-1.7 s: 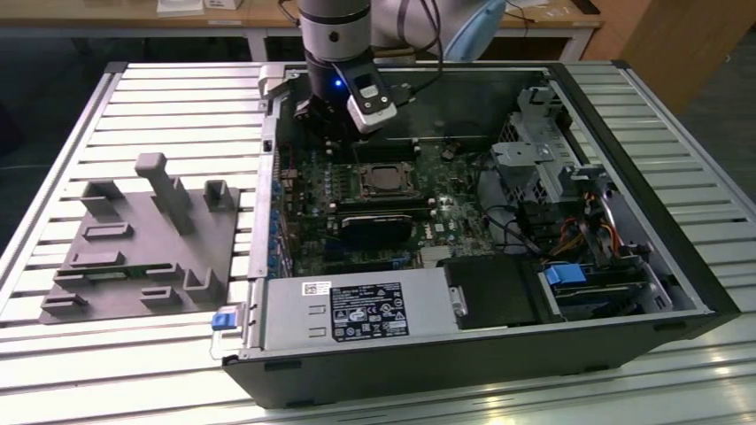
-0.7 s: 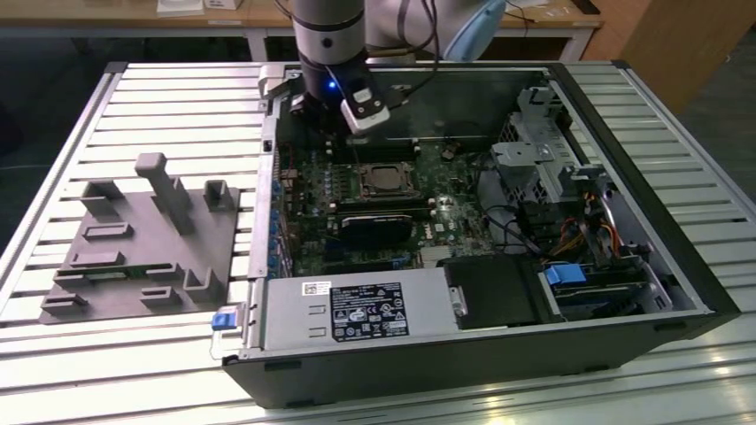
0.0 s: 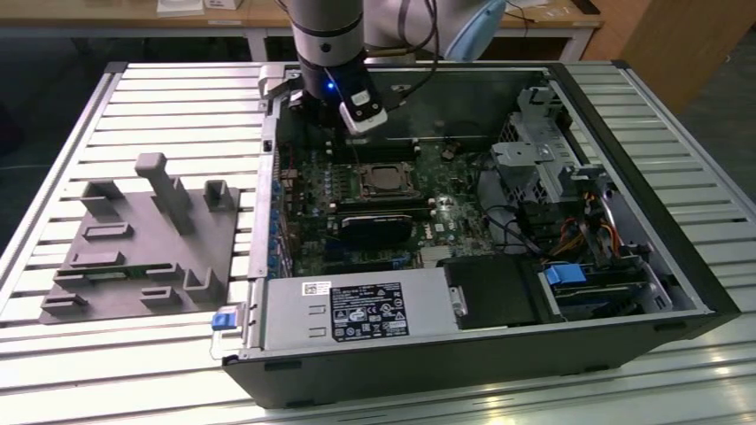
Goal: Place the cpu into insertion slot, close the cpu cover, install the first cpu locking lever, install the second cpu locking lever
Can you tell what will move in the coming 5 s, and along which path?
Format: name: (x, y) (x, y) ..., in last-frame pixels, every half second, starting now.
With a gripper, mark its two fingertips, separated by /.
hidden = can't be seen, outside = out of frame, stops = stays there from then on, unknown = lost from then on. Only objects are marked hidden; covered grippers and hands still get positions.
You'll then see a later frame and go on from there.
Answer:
first cpu locking lever: (356, 153) (356, 153) (359, 153) (366, 154) (373, 155) (379, 156) stops
gripper: (343, 146)/(343, 146) (345, 146)/(345, 146) (353, 146)/(353, 146) (363, 145)/(363, 145) (371, 145)/(370, 145) (371, 145)/(371, 145) (372, 145)/(372, 145) (375, 146)/(375, 146) (379, 147)/(378, 147) (382, 148)/(382, 148) (386, 149)/(386, 149)

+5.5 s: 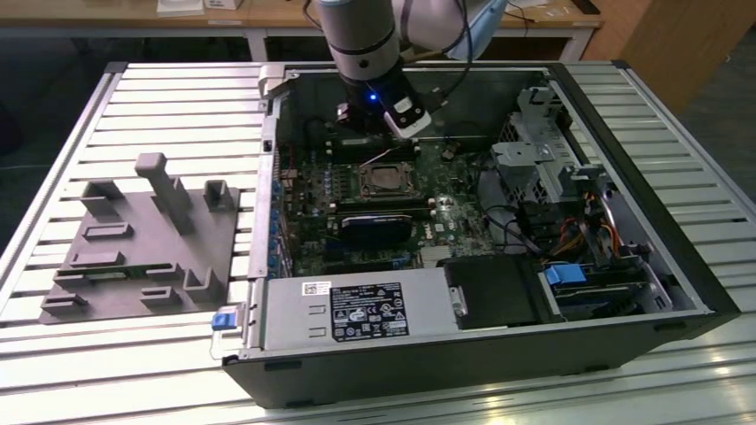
second cpu locking lever: (406, 179) (406, 179) (406, 179) (406, 179) (402, 181) (389, 184) stops

